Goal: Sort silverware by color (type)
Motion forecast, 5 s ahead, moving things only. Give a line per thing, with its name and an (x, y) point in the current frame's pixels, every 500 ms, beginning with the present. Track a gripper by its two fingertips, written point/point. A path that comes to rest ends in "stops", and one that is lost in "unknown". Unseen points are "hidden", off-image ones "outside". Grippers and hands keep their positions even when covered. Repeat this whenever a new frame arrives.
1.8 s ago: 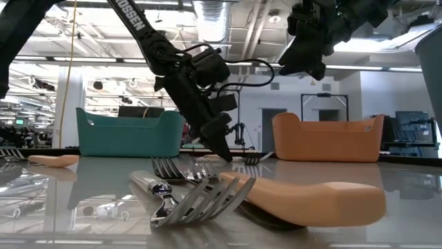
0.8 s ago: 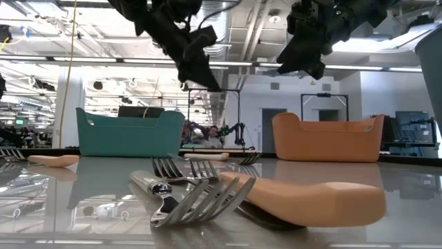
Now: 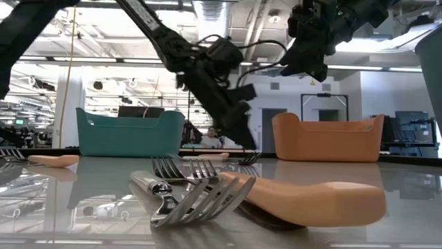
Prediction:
robot's left gripper: (250, 145)/(256, 145) (260, 152)/(266, 154) (258, 156)/(262, 157) (261, 140)/(262, 140) (254, 105)/(254, 105) (235, 147)/(239, 147) (232, 158)/(236, 158) (233, 160)/(235, 160) (234, 152)/(236, 152) (235, 79)/(236, 77) (176, 96)/(177, 96)
robot's right gripper: (282, 64)/(283, 74) (287, 65)/(288, 76) (286, 65)/(287, 75) (286, 64)/(286, 75) (282, 61)/(283, 72) (282, 60)/(283, 71) (283, 62)/(284, 72) (283, 62)/(284, 72) (283, 61)/(284, 72) (277, 58)/(278, 69) (268, 47)/(270, 59)

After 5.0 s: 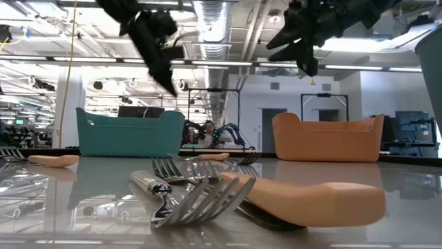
all-metal fork: (242, 158) (242, 158) (242, 158) (242, 158) (242, 158) (241, 159) (239, 159) (239, 154) (256, 111) hidden hidden
robot's left gripper: (176, 96)/(177, 96) (170, 111)/(170, 112) (170, 67)/(170, 57) (153, 75)/(138, 62) (165, 75)/(158, 60) (165, 80)/(164, 67) (166, 82)/(166, 72) (166, 82)/(166, 73) (167, 82)/(165, 75) (171, 82)/(173, 78) (169, 85)/(173, 81)
robot's right gripper: (268, 47)/(270, 59) (258, 26)/(260, 39) (237, 32)/(240, 47) (229, 49)/(232, 64) (263, 130)/(259, 130) (266, 147)/(254, 139) (256, 164)/(247, 152) (251, 155)/(250, 154) (279, 68)/(278, 68) outside outside

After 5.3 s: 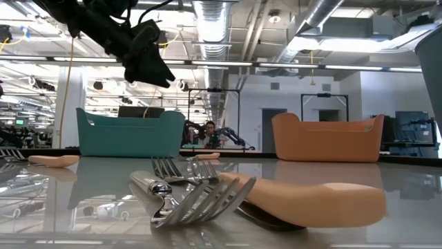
blue-gray plastic bin: (432, 76) (432, 76) (432, 76) (432, 76) (432, 76) (432, 76) (432, 76) (427, 92) (425, 98) stops

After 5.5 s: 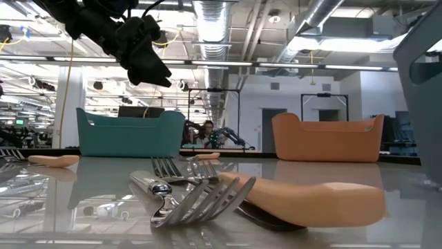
orange-handled fork: (40, 159) (40, 159) (40, 159) (40, 159) (40, 159) (40, 159) (40, 159) (41, 159) (45, 160) (82, 133) (134, 93)
blue-gray plastic bin: (422, 95) (432, 80) hidden (435, 56) (428, 86) stops
robot's left gripper: (171, 82)/(172, 72) (172, 82)/(173, 72) (171, 81)/(174, 71) (170, 83)/(171, 74) (169, 84)/(168, 75) (148, 91)/(151, 77) (84, 106)/(59, 94) (61, 153)/(30, 150) (54, 165)/(31, 166) (81, 145)/(78, 145) (204, 49)/(203, 48)
robot's right gripper: outside outside outside outside outside outside outside outside/(415, 2) outside/(421, 2) outside/(421, 2) outside/(409, 7)

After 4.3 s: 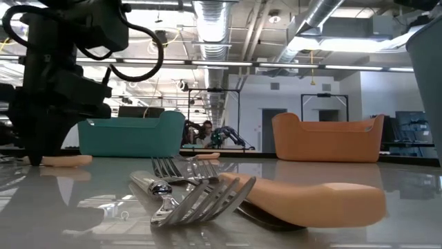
orange-handled fork: (47, 160) (134, 93) hidden hidden (319, 112) hidden hidden hidden hidden hidden hidden
orange-handled fork: (291, 196) (291, 196) (291, 196) (291, 196) (291, 196) (291, 196) (291, 196) (291, 196) (291, 196) (292, 196) (285, 173)
all-metal fork: (225, 193) (225, 193) (225, 193) (225, 193) (225, 193) (225, 193) (225, 193) (225, 193) (225, 193) (225, 193) (225, 177)
robot's left gripper: (48, 163)/(44, 164) (147, 91)/(145, 91) (272, 26)/(273, 24) (315, 63)/(317, 62) (304, 77)/(312, 77) (266, 42)/(272, 40) (202, 16)/(204, 12) outside (129, 5)/(129, 5) (140, 9)/(140, 8) (151, 22)/(151, 22)
robot's right gripper: outside/(421, 2) outside/(416, 4) outside/(397, 10) (390, 2)/(381, 17) (383, 8)/(374, 20) (358, 27)/(356, 33) (355, 33)/(354, 38) (348, 48)/(347, 51) (337, 77)/(336, 78) (288, 123)/(289, 123) (171, 159)/(178, 161)

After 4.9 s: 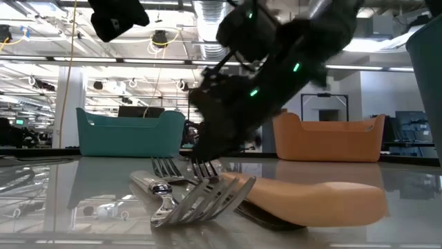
orange-handled fork: (293, 196) (251, 82) (269, 183) stops
all-metal fork: (225, 193) (222, 112) (220, 187) stops
robot's left gripper: (153, 17)/(153, 17) (101, 46)/(101, 46) (94, 41)/(94, 41) outside outside outside (123, 37)/(123, 37) (80, 110)/(80, 110) (23, 138)/(31, 139) (10, 159)/(29, 160) (23, 164)/(27, 165)
robot's right gripper: (193, 159)/(199, 160) (121, 170)/(129, 168) (69, 103)/(80, 108) (103, 65)/(111, 71) (103, 46)/(111, 53) (157, 31)/(161, 38) outside outside outside outside outside

